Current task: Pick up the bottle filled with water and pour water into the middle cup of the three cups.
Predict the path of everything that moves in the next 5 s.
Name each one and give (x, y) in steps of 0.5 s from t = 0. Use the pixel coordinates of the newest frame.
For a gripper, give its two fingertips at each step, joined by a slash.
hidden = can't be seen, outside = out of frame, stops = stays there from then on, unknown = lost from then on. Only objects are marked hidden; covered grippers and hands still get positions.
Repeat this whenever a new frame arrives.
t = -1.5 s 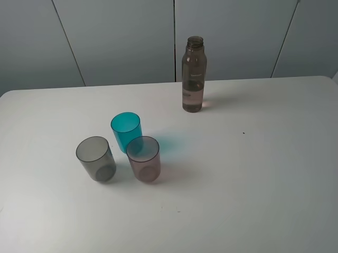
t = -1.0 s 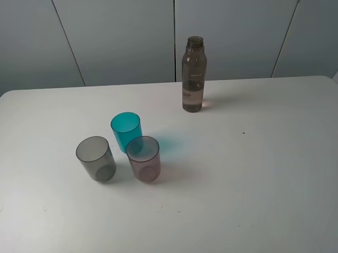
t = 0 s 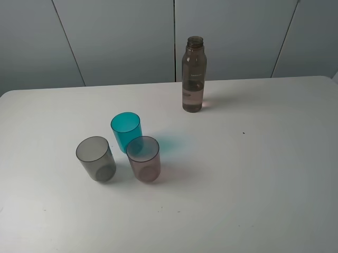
black robot gripper: outside outside outside outside (283, 55)/(283, 49) (215, 68)/(213, 62) (200, 91)/(197, 83) (192, 97)/(189, 88) (186, 98)/(185, 88) (181, 98)/(180, 87) (178, 98)/(178, 87)

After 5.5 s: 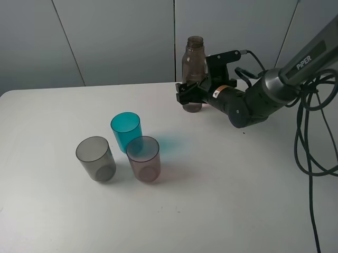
smoky brown translucent bottle: (194, 75) (194, 75) (194, 75) (194, 75) (193, 75) (193, 76) (192, 74) (185, 72) (172, 71) (158, 70) (166, 78)
black robot gripper: (177, 98)/(177, 86) (174, 95)/(174, 84) (172, 95)/(172, 83) (171, 95)/(171, 83) (171, 95)/(173, 83) (171, 94)/(175, 82) (172, 92)/(176, 80) (167, 89)/(173, 76) (157, 88)/(167, 71) (148, 87)/(160, 65) (159, 95)/(167, 71)

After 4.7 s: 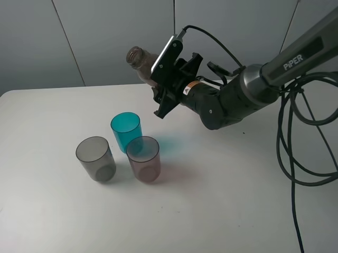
smoky brown translucent bottle: (164, 77) (168, 79) (170, 80) (171, 81) (169, 81) (167, 82) (166, 81) (166, 79) (165, 76) (164, 71) (164, 69)
black robot gripper: (153, 93)/(166, 72) (163, 97)/(168, 70) (170, 98)/(168, 68) (172, 97)/(167, 66) (172, 97)/(164, 67) (171, 97)/(160, 67) (171, 96)/(159, 65) (171, 94)/(158, 64) (171, 90)/(156, 61) (171, 86)/(155, 57) (171, 82)/(153, 54)

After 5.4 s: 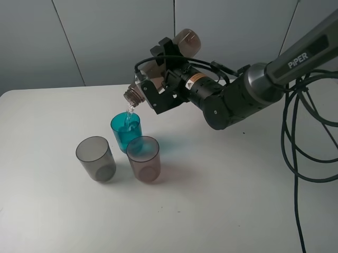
smoky brown translucent bottle: (164, 67) (162, 60) (156, 58) (155, 58) (183, 58) (210, 57) (225, 61) (225, 71) (225, 80) (225, 85) (226, 85)
black robot gripper: (171, 79)/(152, 51) (169, 73)/(148, 45) (165, 69)/(140, 43) (164, 69)/(139, 44) (180, 74)/(165, 53) (196, 79)/(191, 62) (205, 87)/(205, 71) (205, 95)/(206, 78) (206, 103)/(206, 87) (216, 96)/(216, 82) (237, 71)/(237, 60)

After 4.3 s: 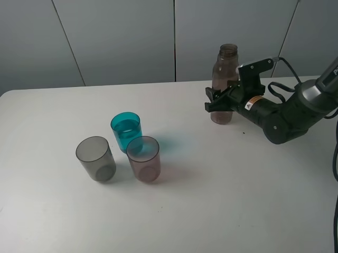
black robot gripper: (206, 107)/(206, 91) (228, 82)/(228, 70) (249, 57)/(249, 48) (261, 43)/(261, 36) outside outside outside outside outside outside outside

